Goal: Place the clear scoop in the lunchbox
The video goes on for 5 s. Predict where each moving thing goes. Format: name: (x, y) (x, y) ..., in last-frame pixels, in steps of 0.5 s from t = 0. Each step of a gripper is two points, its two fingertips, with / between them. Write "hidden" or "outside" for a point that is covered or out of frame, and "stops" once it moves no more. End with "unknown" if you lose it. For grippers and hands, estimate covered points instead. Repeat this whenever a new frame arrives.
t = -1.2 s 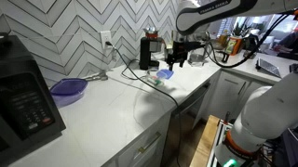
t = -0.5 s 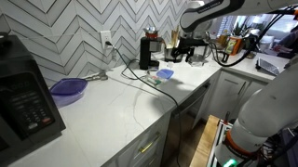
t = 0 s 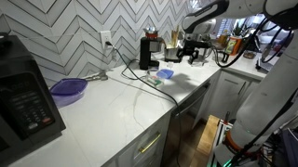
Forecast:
clear plastic scoop: (170, 65) (170, 65) (170, 65) (170, 65) (170, 65) (170, 65) (172, 65) (181, 61) (184, 58) (181, 58) (175, 62)
gripper: (191, 64)/(180, 63) (188, 60)/(178, 58) (185, 64)/(175, 63) (181, 65)/(173, 65) (177, 66)/(170, 65) (175, 68)/(169, 67) (172, 67)/(172, 67) (185, 61)/(184, 61) (189, 60)/(188, 60) (186, 59)/(185, 59) (180, 64)/(179, 64)

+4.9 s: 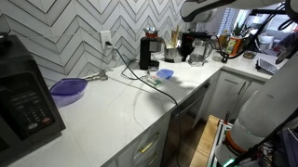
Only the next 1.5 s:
clear plastic scoop: (179, 60) (164, 67) (160, 70) (158, 74)
gripper: (184, 62)/(183, 62) (171, 67)/(170, 68) (166, 69)/(166, 69) (164, 68)/(162, 70)

